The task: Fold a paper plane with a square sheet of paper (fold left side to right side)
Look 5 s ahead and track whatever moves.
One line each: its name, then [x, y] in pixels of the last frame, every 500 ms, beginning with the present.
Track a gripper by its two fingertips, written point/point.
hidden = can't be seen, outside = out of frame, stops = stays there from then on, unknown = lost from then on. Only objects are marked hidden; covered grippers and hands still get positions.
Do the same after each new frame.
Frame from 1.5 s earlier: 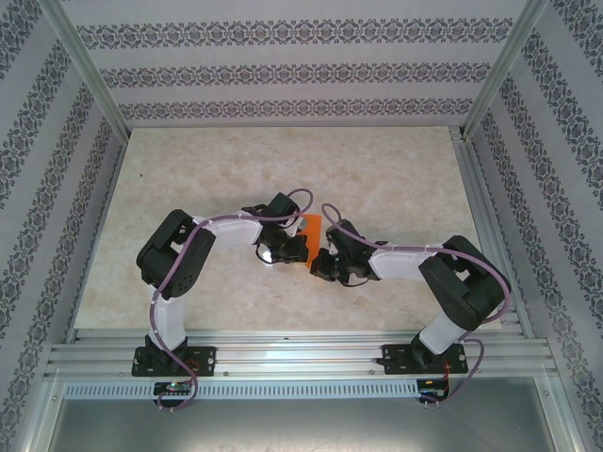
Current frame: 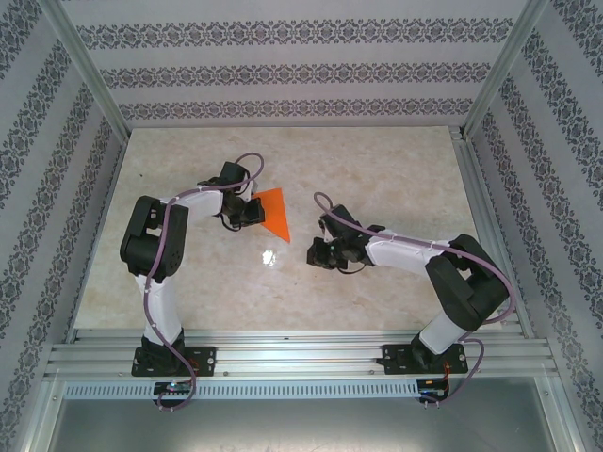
orange paper: [269, 211] [270, 213] [270, 216] [270, 216] [270, 216] [270, 216] [270, 216] [250, 208] stops
robot's left gripper: [261, 221]/[262, 221] [269, 234]/[271, 233] [267, 227]/[270, 226] [261, 224]/[264, 223] [266, 214]/[268, 214] [277, 232]/[278, 232] [275, 232]/[275, 231] [253, 222]/[254, 221] [251, 220]/[252, 220] [248, 206]/[251, 205] [248, 217]/[249, 217]
robot's right gripper: [309, 262]/[311, 263] [294, 232]/[296, 233] [287, 240]/[287, 240] [288, 240]/[288, 240] [288, 240]/[288, 240] [288, 240]/[288, 240] [288, 240]/[288, 240] [288, 241]/[289, 241] [289, 233]/[298, 235] [276, 216]/[280, 217] [264, 226]/[266, 226]

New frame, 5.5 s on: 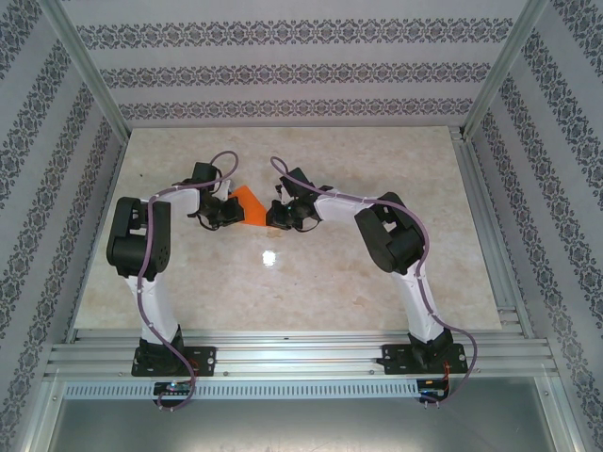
orange paper: [247, 207] [244, 208] [244, 209] [244, 209] [244, 209] [244, 209] [245, 209] [250, 194] [270, 209] [282, 249] [271, 266]
robot's left gripper: [241, 220]/[243, 220] [224, 220]/[226, 219] [215, 214]/[226, 206] [217, 214]/[226, 205] [214, 203]/[223, 195] [217, 204]/[223, 198] [221, 202]/[222, 201] [241, 178]/[241, 178] [271, 182]/[271, 182] [282, 228]/[282, 228] [273, 230]/[273, 230]
robot's right gripper: [268, 226]/[269, 226] [267, 227]/[268, 227] [267, 217]/[273, 218] [292, 226]/[303, 226] [301, 233]/[312, 234] [301, 233]/[311, 233] [301, 232]/[311, 233] [313, 220]/[326, 219] [344, 217]/[357, 218] [345, 225]/[358, 226] [307, 252]/[319, 250]

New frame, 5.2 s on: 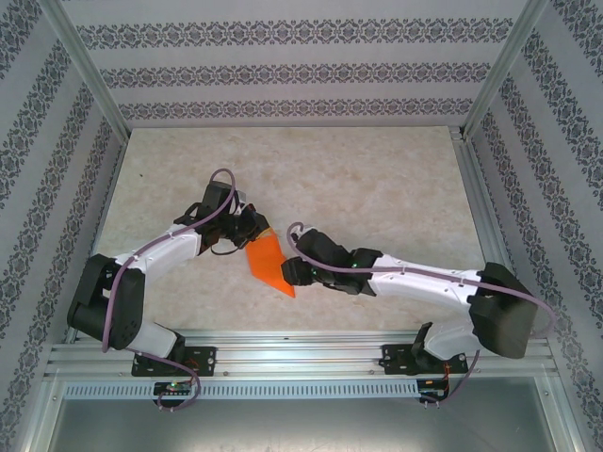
robot's left gripper: [269, 228]/[269, 228] [268, 229]/[268, 229] [258, 231]/[266, 222] [230, 236]/[234, 232] [246, 257]/[247, 257] [251, 252]/[251, 252] stops
robot's right gripper: [287, 269]/[301, 265] [278, 270]/[290, 266] [284, 270]/[284, 270] [277, 272]/[277, 272] [270, 274]/[270, 274] [268, 271]/[270, 270] [266, 268]/[266, 268] [270, 266]/[270, 266] [273, 265]/[273, 265] stops

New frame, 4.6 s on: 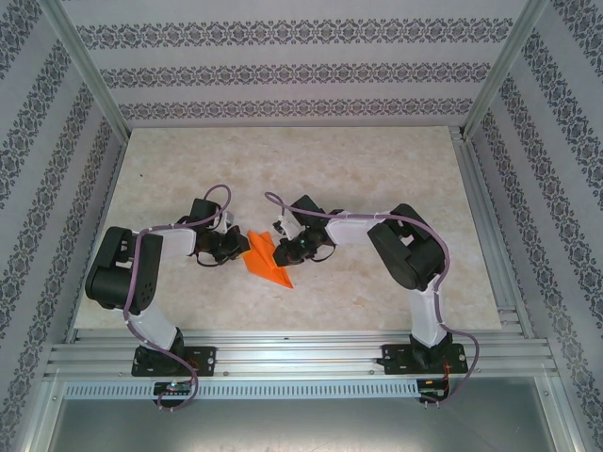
robot's right gripper: [275, 265]/[276, 265] [275, 263]/[276, 263] [275, 258]/[281, 257] [274, 276]/[285, 268] [280, 272]/[287, 266] [281, 274]/[285, 271] [283, 276]/[285, 274] [282, 277]/[286, 274] [280, 277]/[282, 275] [280, 275]/[280, 275] [275, 275]/[279, 272]

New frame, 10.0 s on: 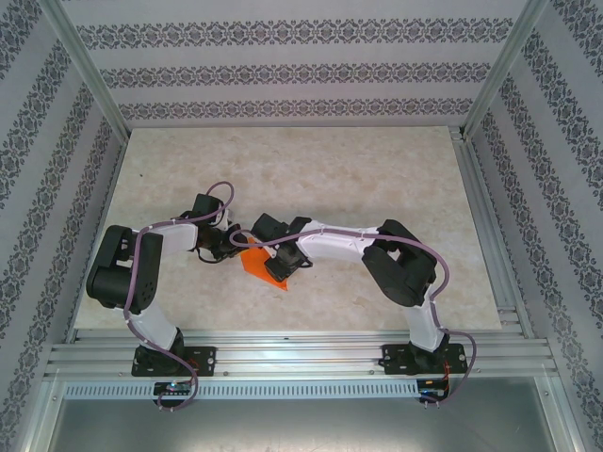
robot's right gripper: [278, 275]/[287, 267] [271, 275]/[281, 268] [271, 277]/[281, 268] [277, 277]/[284, 271] [280, 274]/[281, 274] [276, 273]/[281, 268] [275, 275]/[281, 269] [279, 276]/[282, 273] [275, 280]/[277, 278] stops

